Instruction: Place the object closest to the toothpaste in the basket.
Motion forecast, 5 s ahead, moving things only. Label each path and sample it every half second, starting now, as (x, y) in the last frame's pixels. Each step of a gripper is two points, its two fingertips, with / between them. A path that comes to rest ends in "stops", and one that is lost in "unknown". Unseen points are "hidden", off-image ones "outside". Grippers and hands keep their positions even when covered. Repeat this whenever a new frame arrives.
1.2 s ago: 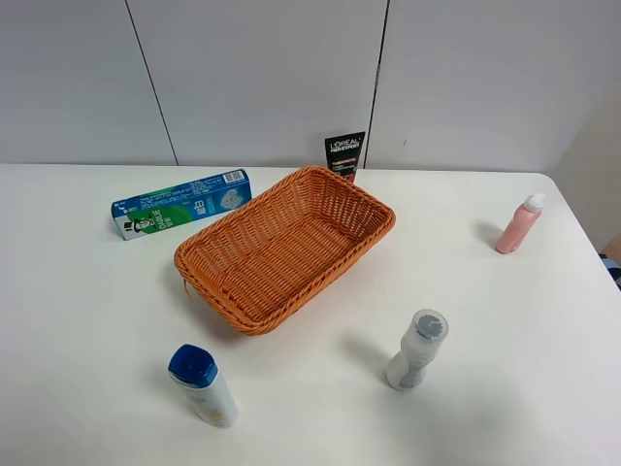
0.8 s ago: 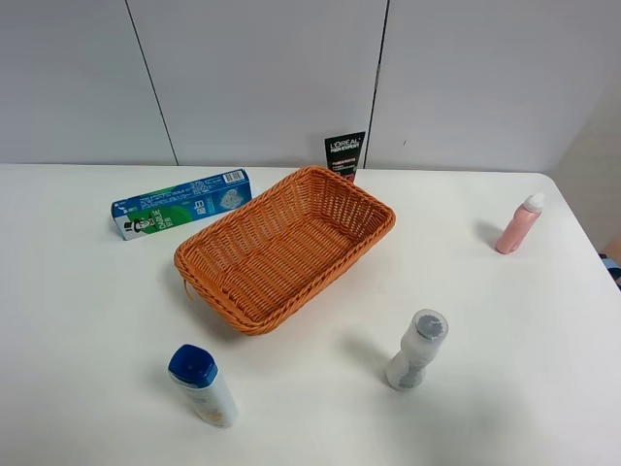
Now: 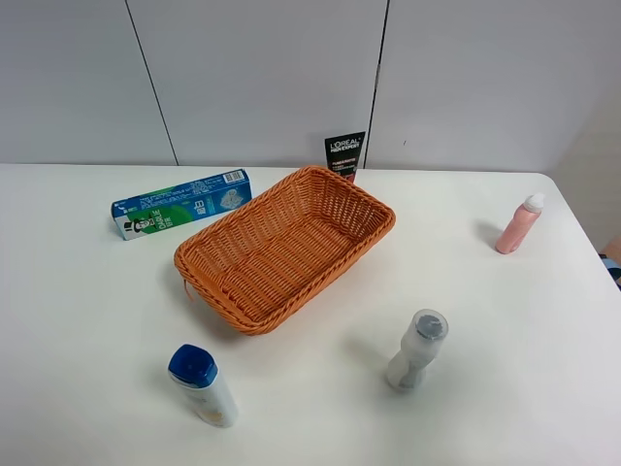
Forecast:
black robot gripper: outside (541, 96)/(619, 100) (440, 94)/(510, 97) (390, 103)/(452, 93) (362, 113)/(421, 117) (335, 118)/(388, 148) (322, 129)/(370, 166) (318, 137)/(363, 176) (319, 142)/(356, 174) (324, 148)/(345, 168) (332, 156)/(339, 163)

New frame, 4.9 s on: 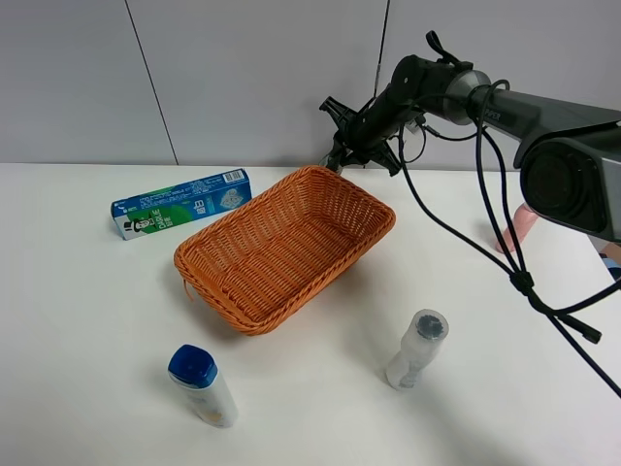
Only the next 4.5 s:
black L'Oreal tube: (340, 157) (341, 144) (324, 98) (254, 140) (259, 220) (274, 263) (278, 258) stops
black robot gripper: (332, 156)/(339, 163) (336, 143)/(342, 150) (327, 97)/(334, 103) (255, 136)/(264, 142) (255, 202)/(276, 199) (262, 198)/(306, 185) (259, 125)/(327, 108) outside outside outside

